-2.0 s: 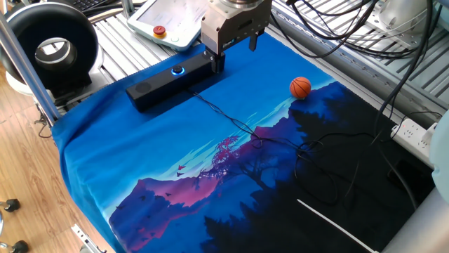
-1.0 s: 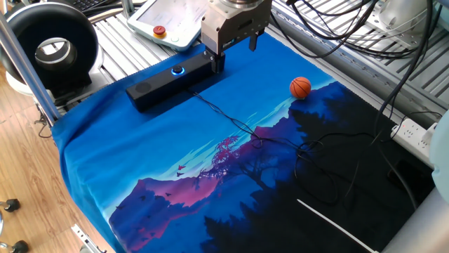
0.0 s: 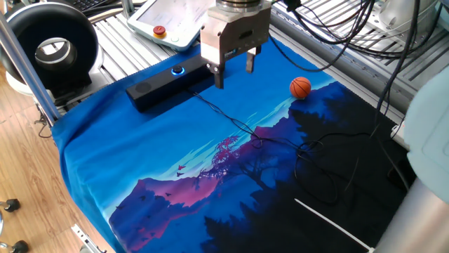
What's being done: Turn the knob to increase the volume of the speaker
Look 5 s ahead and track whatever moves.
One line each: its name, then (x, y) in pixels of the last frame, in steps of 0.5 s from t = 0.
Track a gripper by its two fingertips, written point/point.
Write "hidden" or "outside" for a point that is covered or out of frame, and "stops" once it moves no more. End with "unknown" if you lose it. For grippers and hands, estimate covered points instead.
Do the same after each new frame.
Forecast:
gripper: (235, 82)/(238, 81) (233, 75)/(235, 73) (230, 68)/(232, 67) (244, 70)/(246, 69) (235, 61)/(237, 59) (233, 59)/(236, 58) (225, 59)/(227, 58) (204, 55)/(206, 54) (199, 55)/(200, 54) (203, 55)/(205, 54) (199, 56)/(201, 55)

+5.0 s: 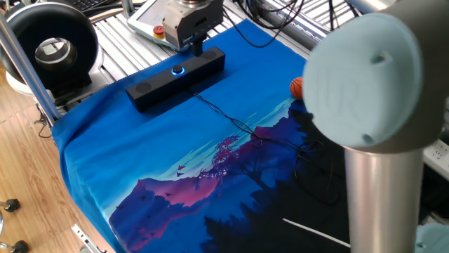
gripper: (198, 56)/(200, 55) (185, 54)/(187, 53) (177, 50)/(179, 49) (175, 50)/(177, 49) (179, 51)/(181, 50) (181, 55)/(183, 54) (173, 59)/(179, 55) (172, 68)/(182, 60) (179, 69)/(184, 65) (173, 71)/(180, 66) (169, 70)/(178, 63)

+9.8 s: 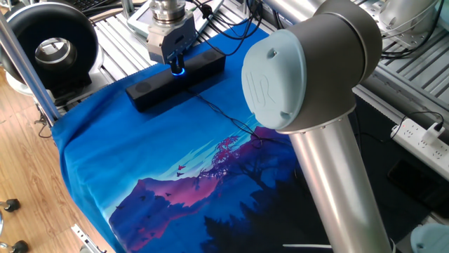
gripper: (176, 73)/(181, 69) (176, 73)/(181, 70) (175, 74)/(180, 70) (175, 74)/(180, 71) (178, 71)/(180, 70) (176, 71)/(178, 70) (165, 73)/(185, 65) (162, 74)/(186, 63) (167, 72)/(183, 61) (168, 73)/(178, 61) (172, 74)/(174, 65)

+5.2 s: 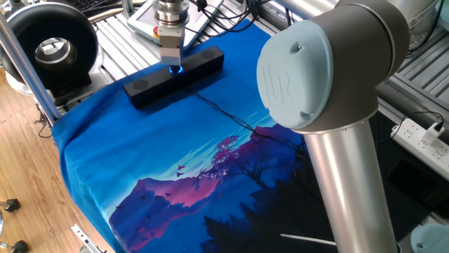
gripper: (174, 72)/(175, 67) (175, 72)/(175, 68) (176, 70)/(176, 68) (177, 70)/(177, 68) (179, 70)/(179, 68) (180, 70)/(181, 68) (178, 70)/(179, 68) (178, 68)/(179, 67) (180, 67)/(181, 66) (176, 66)/(182, 63) (165, 73)/(187, 61)

